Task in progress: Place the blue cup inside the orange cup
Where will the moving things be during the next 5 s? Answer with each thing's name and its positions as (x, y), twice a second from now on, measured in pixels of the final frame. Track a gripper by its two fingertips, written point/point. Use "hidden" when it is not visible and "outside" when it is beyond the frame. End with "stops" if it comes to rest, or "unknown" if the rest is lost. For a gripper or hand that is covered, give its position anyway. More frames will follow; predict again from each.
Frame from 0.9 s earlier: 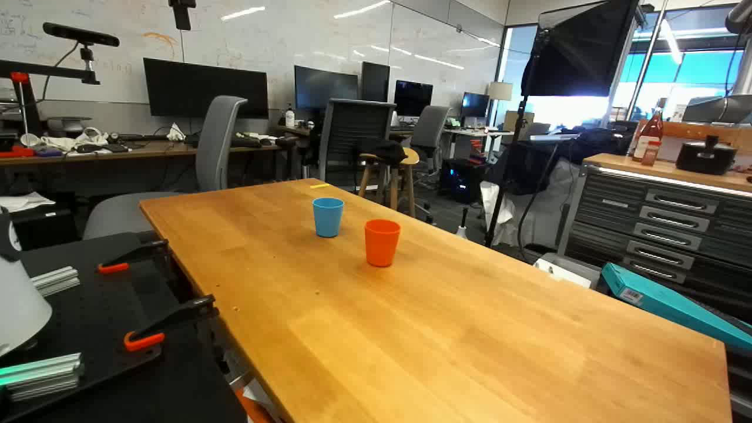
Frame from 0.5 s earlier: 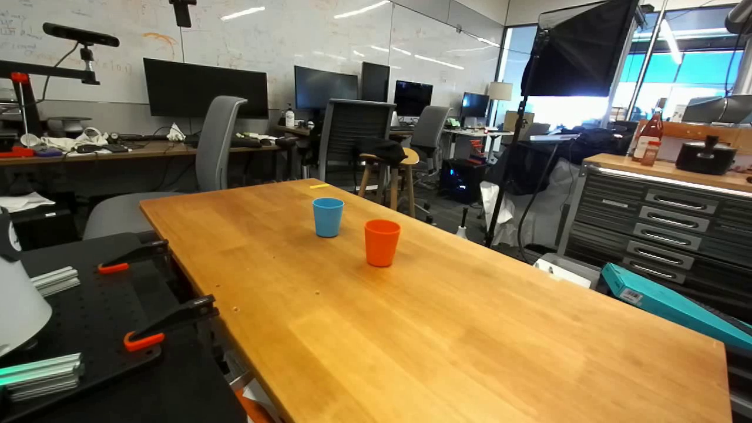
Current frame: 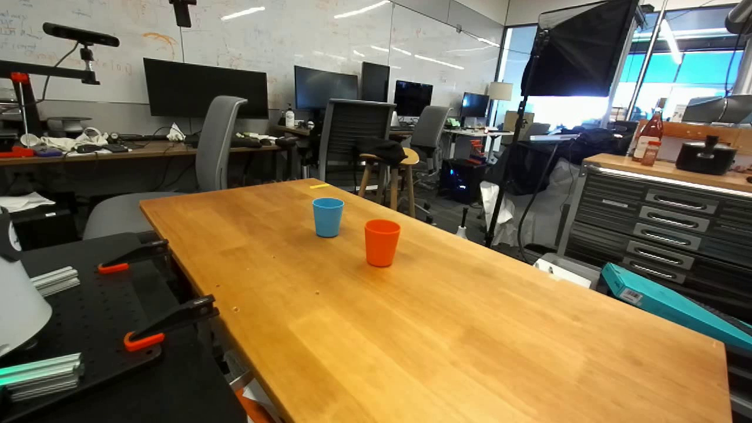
blue cup: (328, 217) (328, 217) (328, 217) (328, 217) (328, 217) (328, 217) (328, 217) (328, 217) (330, 217) (334, 215) (356, 198)
gripper: (190, 3)/(186, 25) (212, 34)/(207, 51) (263, 127)/(259, 131) (285, 179)/(285, 175) (301, 189)/(300, 184) (313, 196)/(309, 192) (325, 197)/(320, 194) (328, 211)/(323, 208) (328, 213)/(326, 212) (332, 212)/(331, 211) (353, 195)/(353, 195)

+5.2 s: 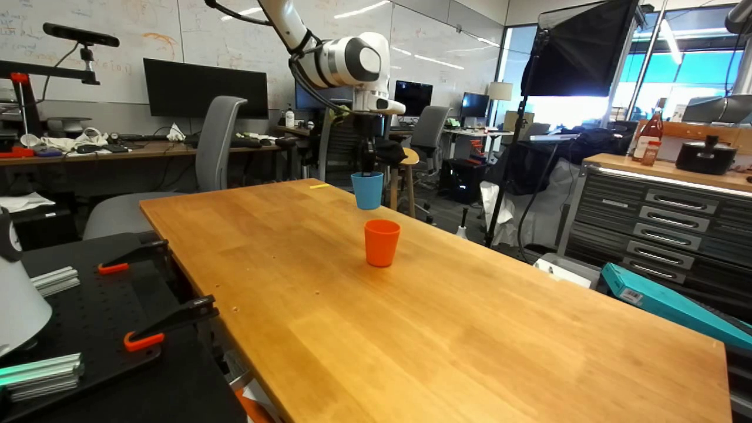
blue cup: (368, 190) (391, 180) (391, 183) (389, 186) (377, 201) (376, 215) (382, 233) (374, 233) (378, 233) stops
gripper: (366, 188)/(365, 187) (391, 178)/(391, 178) (392, 178)/(392, 178) (391, 185)/(391, 186) (377, 201)/(377, 201) (375, 206)/(375, 206) (379, 204)/(379, 205) (392, 189)/(392, 189) (393, 165)/(393, 168) (381, 153)/(369, 157) (378, 153)/(356, 154)

